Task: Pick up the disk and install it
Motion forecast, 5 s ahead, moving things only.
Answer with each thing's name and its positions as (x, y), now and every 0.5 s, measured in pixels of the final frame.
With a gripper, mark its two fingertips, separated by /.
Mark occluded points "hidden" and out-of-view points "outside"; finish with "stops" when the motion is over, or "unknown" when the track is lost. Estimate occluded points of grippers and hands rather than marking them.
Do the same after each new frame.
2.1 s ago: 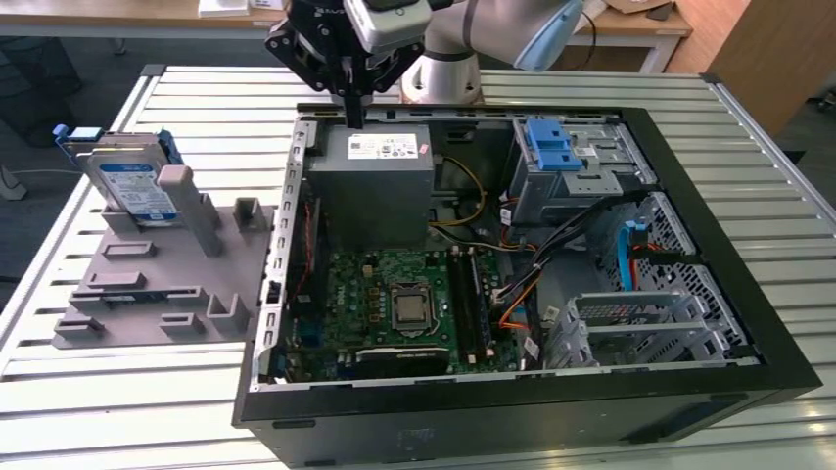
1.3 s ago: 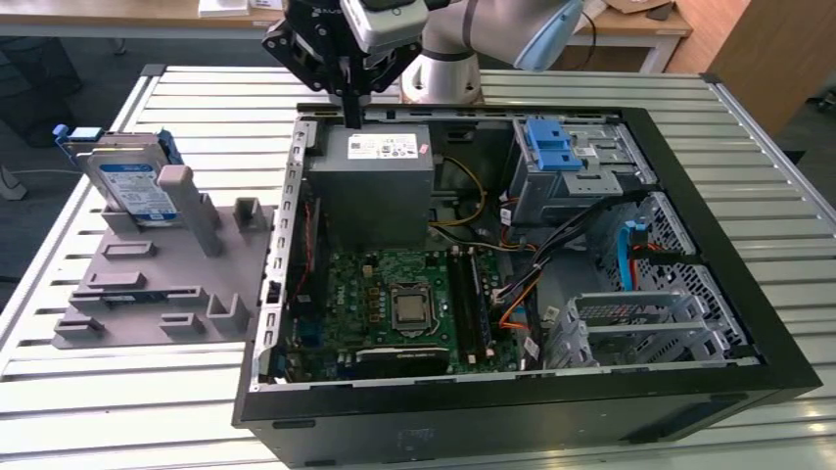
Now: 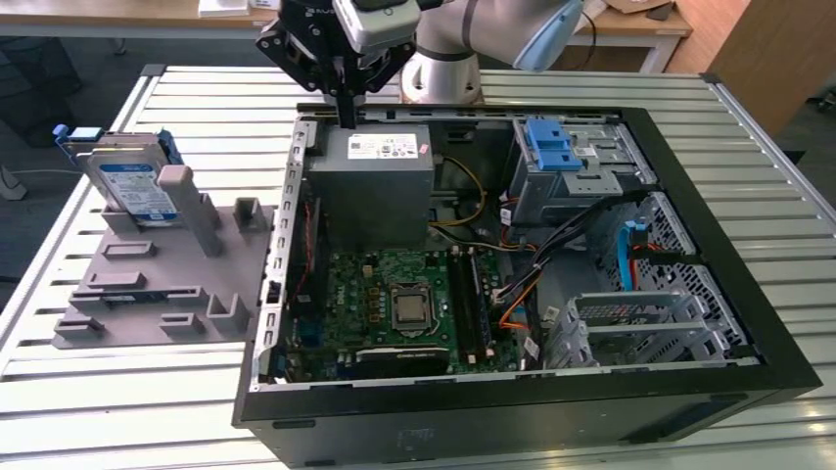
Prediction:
gripper: (351, 125)/(350, 125) (350, 125)/(349, 125) (349, 125)/(348, 125) (348, 125)/(347, 125) (341, 126)/(340, 126) (339, 126)/(338, 126) stops

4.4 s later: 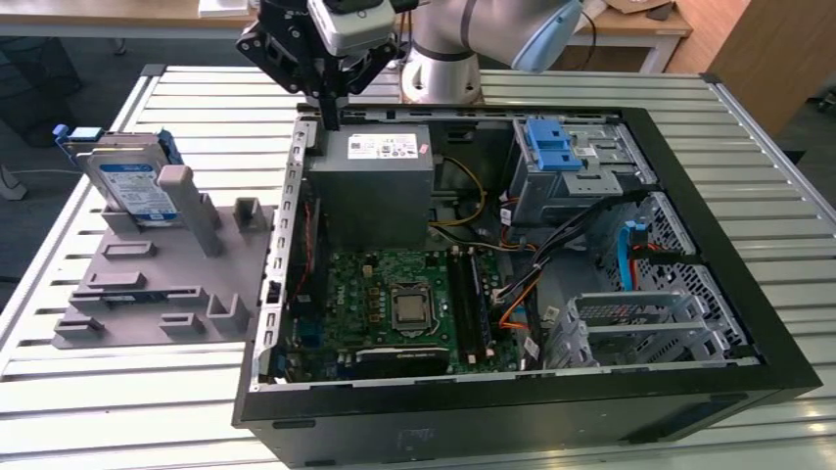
gripper: (335, 127)/(335, 127) (334, 127)/(334, 127) (332, 127)/(331, 127) (330, 127)/(329, 127) (328, 127)/(328, 127) (318, 128)/(318, 128) (314, 128)/(314, 128) (314, 128)/(313, 128) (311, 128)/(310, 128) stops

